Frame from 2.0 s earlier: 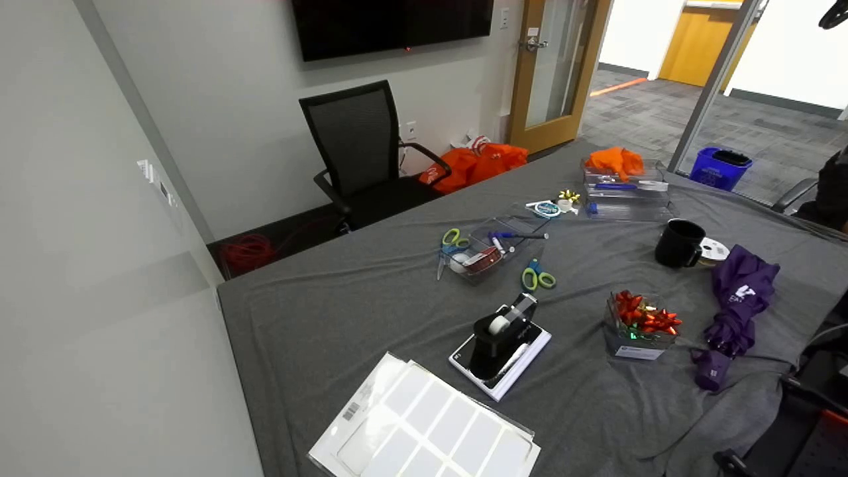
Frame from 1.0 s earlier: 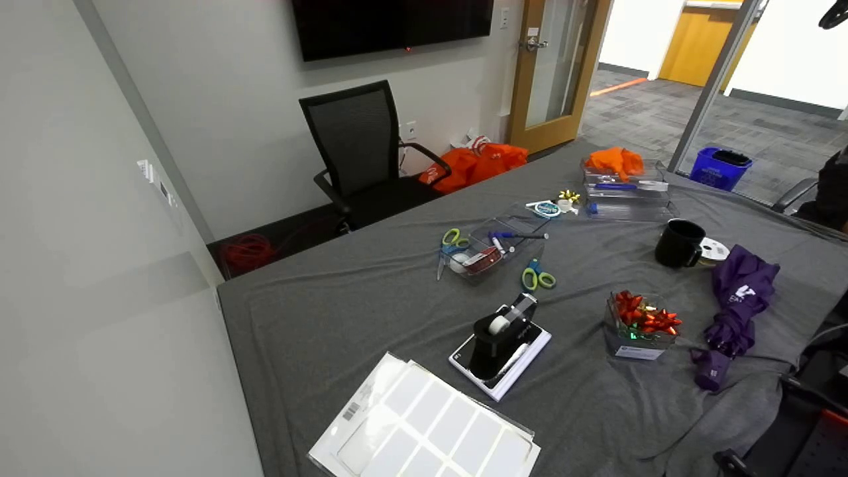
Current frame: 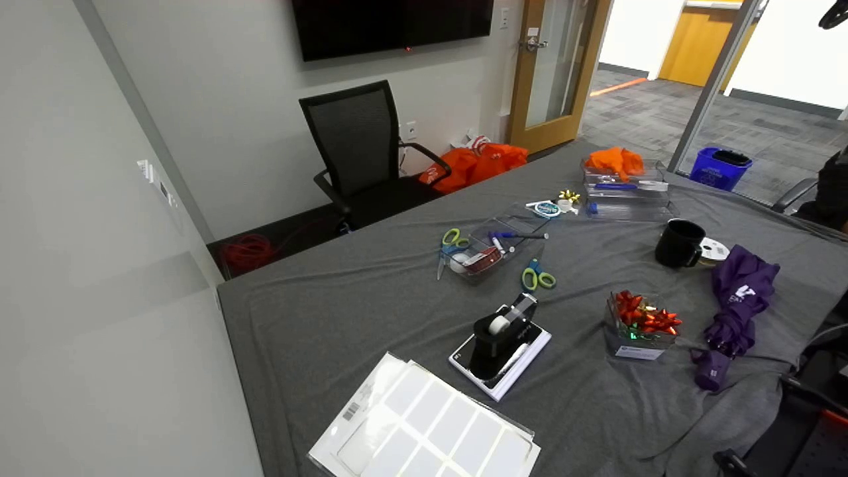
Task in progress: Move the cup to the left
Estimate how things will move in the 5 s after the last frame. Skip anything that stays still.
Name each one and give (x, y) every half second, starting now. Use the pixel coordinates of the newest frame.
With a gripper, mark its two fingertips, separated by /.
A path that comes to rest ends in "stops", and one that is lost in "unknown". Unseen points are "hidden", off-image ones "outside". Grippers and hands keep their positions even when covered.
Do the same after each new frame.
gripper: outside outside outside outside outside outside outside/(846, 159) outside/(847, 156) outside/(835, 148) (805, 141)/(784, 146) (772, 159)/(746, 166)

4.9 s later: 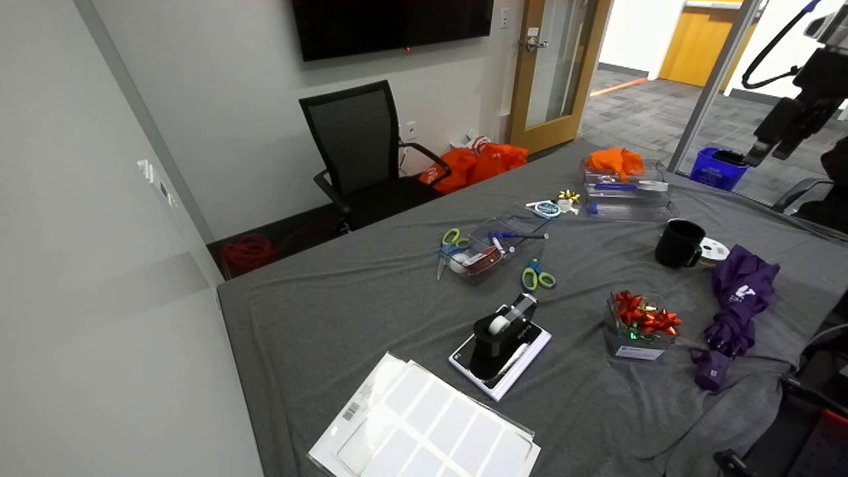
gripper: (778, 154)/(753, 161) (753, 168)/(724, 176) (743, 175)/(712, 183) (736, 189)/(701, 193) (718, 221)/(680, 223) (715, 239)/(678, 244) (713, 248)/(678, 254) (711, 249)/(679, 256) (707, 258)/(676, 264) (692, 265)/(674, 268) (684, 265)/(678, 265)

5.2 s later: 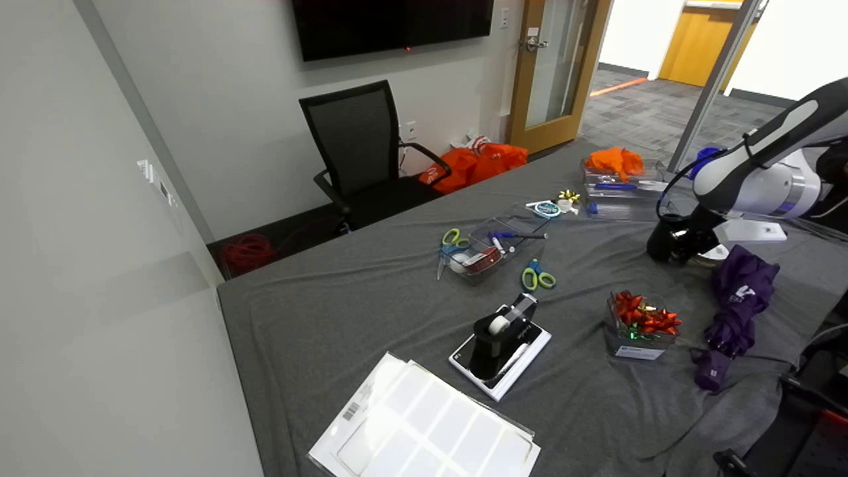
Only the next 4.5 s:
black mug: (670, 238) (649, 224) (623, 214) (617, 213) (613, 222) (599, 239) (590, 258) (588, 271) (589, 275) (591, 280)
gripper: (680, 262)/(674, 263) (657, 249)/(651, 249) (629, 236)/(624, 237) (631, 238)/(626, 239) (629, 243)/(625, 245) (615, 263)/(612, 266) (608, 274)/(607, 279) (608, 286)/(610, 291) (607, 279)/(614, 293) (606, 264)/(623, 291)

